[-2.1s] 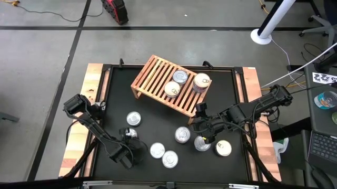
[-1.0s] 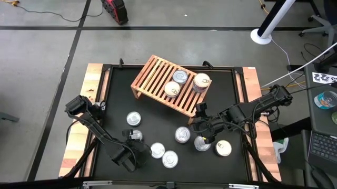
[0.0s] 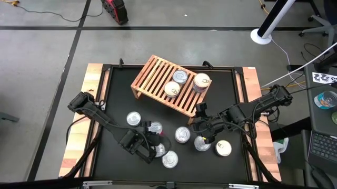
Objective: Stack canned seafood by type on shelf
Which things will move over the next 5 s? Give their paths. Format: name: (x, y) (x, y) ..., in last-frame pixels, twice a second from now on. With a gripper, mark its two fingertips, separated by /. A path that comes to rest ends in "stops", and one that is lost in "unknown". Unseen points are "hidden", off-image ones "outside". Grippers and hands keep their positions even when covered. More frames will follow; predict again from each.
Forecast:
pink-label can: (155, 129) (162, 123) (168, 118) (172, 110) (175, 98) (178, 85) (180, 76) stops
left gripper: (150, 124)/(160, 135) (157, 119)/(166, 130) (165, 112)/(171, 125) (170, 104)/(174, 118) (174, 91)/(176, 106) (178, 79)/(179, 93) (180, 69)/(180, 84) (180, 68)/(181, 84) (180, 68)/(181, 84) (180, 68)/(181, 84) (180, 69)/(181, 86)

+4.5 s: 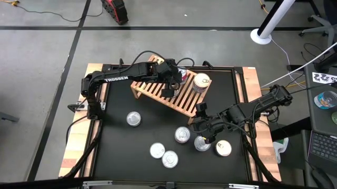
left gripper: (180, 68)/(181, 84) (180, 69)/(181, 86) (181, 69)/(181, 89) (178, 90)/(174, 109) (171, 121)/(165, 137) (170, 135)/(163, 148) (170, 135)/(163, 148) (171, 136)/(164, 148) (171, 136)/(164, 148) (170, 135)/(163, 148) (167, 132)/(160, 145)
right gripper: (193, 125)/(197, 136) (193, 125)/(197, 137) (193, 126)/(197, 137) (191, 129)/(197, 142) (185, 137)/(192, 150) (178, 139)/(185, 150) (177, 137)/(186, 146) (176, 136)/(186, 142) (175, 135)/(187, 140) (175, 134)/(187, 138) (174, 134)/(186, 137)

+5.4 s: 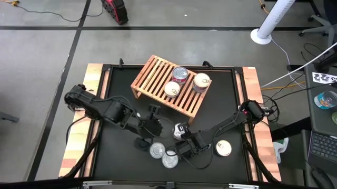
red-label can: (180, 131) (177, 130) (171, 127) (168, 116) (168, 94) hidden hidden hidden hidden hidden (180, 72)
left gripper: (161, 125)/(153, 140) (152, 118)/(145, 132) (148, 116)/(141, 130) stops
right gripper: (174, 134)/(186, 136) (171, 134)/(184, 132) (167, 134)/(179, 127) (165, 124)/(175, 112) (167, 103)/(173, 88) (172, 88)/(177, 73) (177, 80)/(182, 66) (177, 80)/(182, 65) (177, 81)/(182, 65) (177, 82)/(183, 64) (184, 84)/(187, 66)

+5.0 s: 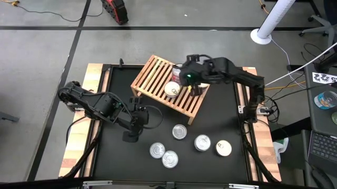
left gripper: (146, 114)/(141, 130) (147, 120)/(143, 134) (154, 133)/(147, 146) (159, 144)/(150, 156) (160, 145)/(151, 157) (160, 146)/(151, 157) (160, 146)/(151, 157) (160, 145)/(152, 157) (159, 144)/(151, 156) (158, 143)/(150, 154) (158, 141)/(150, 153)
right gripper: (184, 84)/(187, 66) (198, 105)/(194, 88) (195, 131)/(189, 117) (191, 153)/(185, 141) (186, 157)/(180, 145) (182, 162)/(175, 151) (177, 166)/(172, 154) (174, 166)/(169, 153) (173, 165)/(169, 151) stops

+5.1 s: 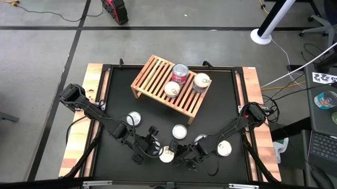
teal can with silver top: (153, 146) (153, 145) (152, 145) (152, 144) (153, 142) (154, 141) (154, 141) (155, 140) (154, 121) (153, 99) (154, 85)
left gripper: (157, 141)/(150, 153) (154, 138)/(148, 152) (150, 139)/(151, 152) (147, 139)/(153, 151) (148, 138)/(155, 149) (148, 137)/(157, 148) (148, 137)/(158, 148) (148, 136)/(158, 148) (148, 116)/(155, 130) (149, 92)/(152, 108) (152, 78)/(152, 94)
right gripper: (174, 163)/(170, 150) (174, 163)/(170, 150) (175, 162)/(170, 150) (175, 162)/(170, 149) (175, 161)/(170, 148) (175, 160)/(170, 148) (175, 160)/(170, 147) (178, 157)/(172, 145) (184, 152)/(177, 139) (187, 148)/(180, 136) (188, 148)/(181, 135)

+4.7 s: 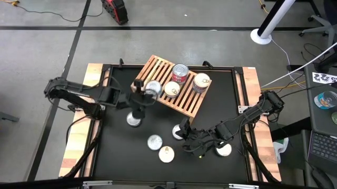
teal can with silver top: (153, 89) (154, 82) stops
can with gold pull-tab lid: (166, 154) (166, 154) (166, 154) (166, 154) (166, 154) (166, 154) (166, 154) (166, 154) (168, 147) (169, 137) (169, 135)
left gripper: (150, 82)/(151, 98) (153, 75)/(152, 91) (153, 85)/(151, 101) (153, 95)/(149, 112) (154, 112)/(148, 128) (157, 143)/(149, 157) (164, 147)/(157, 160) (168, 148)/(161, 161) (171, 140)/(163, 153) (172, 131)/(165, 144) (172, 129)/(165, 142)
right gripper: (188, 148)/(181, 135) (188, 148)/(181, 135) (188, 148)/(181, 135) (188, 148)/(181, 135) (187, 149)/(181, 136) (187, 152)/(180, 140) (183, 155)/(177, 143) (183, 156)/(176, 144) (181, 152)/(175, 140) (179, 146)/(174, 134) (178, 145)/(173, 133)

